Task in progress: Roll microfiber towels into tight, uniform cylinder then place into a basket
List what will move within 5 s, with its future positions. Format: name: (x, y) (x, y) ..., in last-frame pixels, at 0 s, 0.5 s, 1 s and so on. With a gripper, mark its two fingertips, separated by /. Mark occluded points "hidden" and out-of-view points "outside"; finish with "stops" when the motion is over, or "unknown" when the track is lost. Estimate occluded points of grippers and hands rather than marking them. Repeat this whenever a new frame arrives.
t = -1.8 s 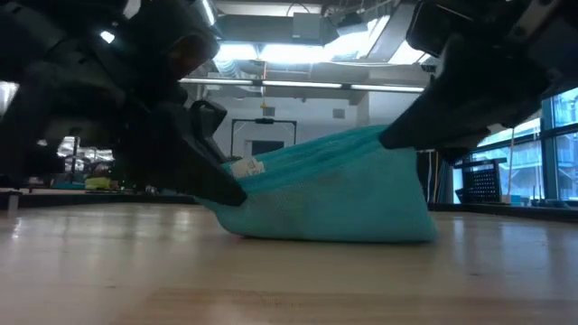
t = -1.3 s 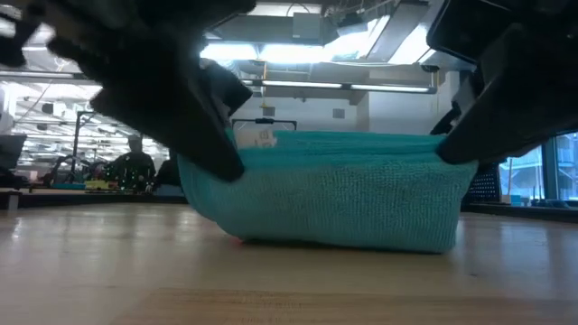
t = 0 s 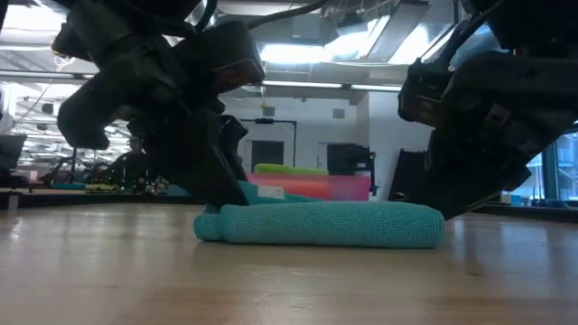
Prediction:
teal microfiber towel: (320, 219) (321, 219) (322, 220) (323, 221) (332, 219) (344, 216) (344, 216) (343, 215) (335, 203) (332, 196) (352, 213)
robot's left gripper: (253, 212)/(247, 215) (270, 153)/(259, 154) (288, 184)/(271, 207) (293, 224)/(286, 243) (288, 233)/(288, 234) (308, 220)/(308, 220) (314, 214)/(314, 214) (318, 204)/(318, 204) (308, 180)/(308, 180) (266, 181)/(265, 179) (268, 191)/(265, 188)
robot's right gripper: (404, 243)/(404, 243) (412, 249)/(412, 249) (412, 250)/(412, 250) (407, 243)/(407, 244) (414, 135)/(405, 146) (431, 190)/(396, 178) (424, 236)/(392, 204) (424, 233)/(400, 211) (435, 231)/(430, 229) (395, 197)/(394, 198) (422, 238)/(422, 239)

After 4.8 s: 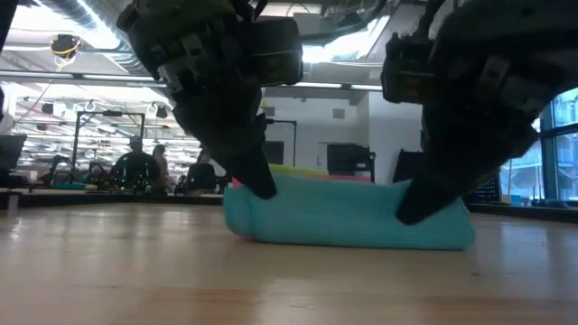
teal microfiber towel: (347, 214) (360, 212) (363, 216) (361, 219) (359, 216) (364, 214) (370, 217) (364, 219) (358, 219) (348, 210) (330, 205)
robot's left gripper: (266, 197)/(265, 194) (304, 137)/(301, 133) (322, 168)/(311, 177) (319, 214)/(308, 241) (313, 231)/(312, 234) (309, 228)/(309, 229) (316, 221)/(316, 221) (311, 220)/(311, 220) (307, 218)/(307, 218) (294, 220)/(292, 219) (260, 193)/(259, 193)
robot's right gripper: (408, 225)/(408, 226) (425, 248)/(426, 249) (422, 252)/(423, 253) (420, 253)/(421, 253) (399, 202)/(397, 201) (407, 140)/(396, 137) (440, 217)/(406, 193) (422, 240)/(397, 204) (440, 250)/(423, 231) (435, 241)/(432, 238) (414, 218)/(411, 218)

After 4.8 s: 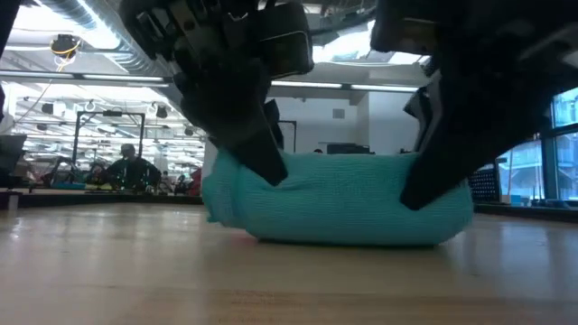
teal microfiber towel: (338, 198) (322, 214) (327, 215) (333, 213) (333, 213) (331, 215) (329, 215) (328, 214) (331, 213) (332, 211) (321, 212)
robot's left gripper: (272, 187)/(272, 186) (250, 217)/(250, 217) (270, 205)/(266, 198) (304, 114)/(289, 98) (309, 176)/(298, 189) (303, 227)/(291, 240) (300, 232)/(289, 243) (299, 234)/(289, 244) (300, 230)/(292, 240) (297, 156)/(289, 162) (293, 174)/(279, 202)
robot's right gripper: (424, 213)/(421, 212) (409, 245)/(407, 246) (409, 259)/(408, 261) (409, 263)/(410, 266) (405, 262)/(405, 264) (392, 237)/(386, 251) (371, 118)/(368, 129) (332, 174)/(333, 175) (327, 206)/(327, 206) (341, 226)/(341, 226) (335, 243)/(335, 243)

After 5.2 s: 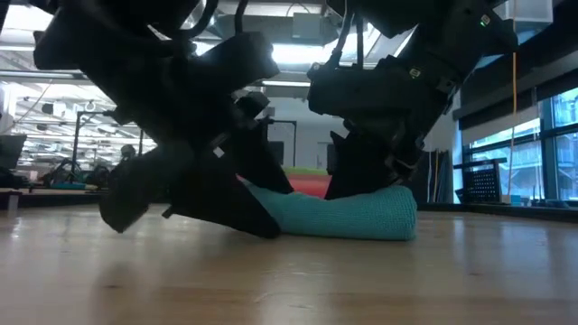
teal microfiber towel: (318, 212) (319, 212) (321, 213) (308, 208) (301, 124) (296, 137) (291, 158) (286, 175) stops
robot's left gripper: (291, 199)/(277, 232) (289, 211)/(280, 237) (285, 229)/(285, 230) (283, 214)/(282, 215) (287, 119)/(287, 119) (278, 131)/(278, 131) (276, 172)/(276, 172) (276, 176)/(278, 180) (268, 133)/(271, 136) (249, 13)/(248, 4) outside
robot's right gripper: (336, 245)/(336, 245) (336, 246)/(337, 245) (330, 229)/(330, 229) (350, 102)/(350, 103) (375, 59)/(375, 60) (373, 80)/(373, 80) (369, 101)/(369, 101) (369, 101)/(369, 101) (368, 101)/(369, 101) outside outside

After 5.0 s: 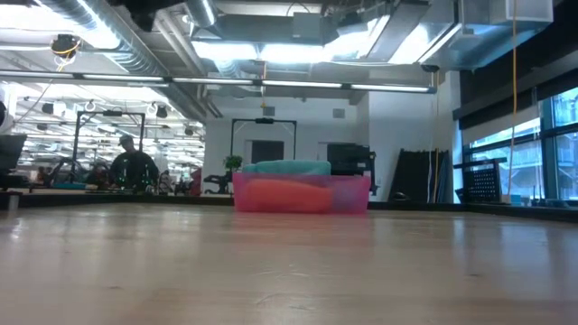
robot's left gripper: outside outside (132, 0)/outside (146, 52)/(137, 42) (148, 60)/(139, 51) (143, 66)/(133, 60) (137, 65)/(135, 64) stops
robot's right gripper: outside (386, 15)/(386, 16) (406, 56)/(406, 57) (430, 73)/(430, 73) (432, 88)/(432, 88) (435, 95)/(434, 96) (428, 104)/(427, 105) stops

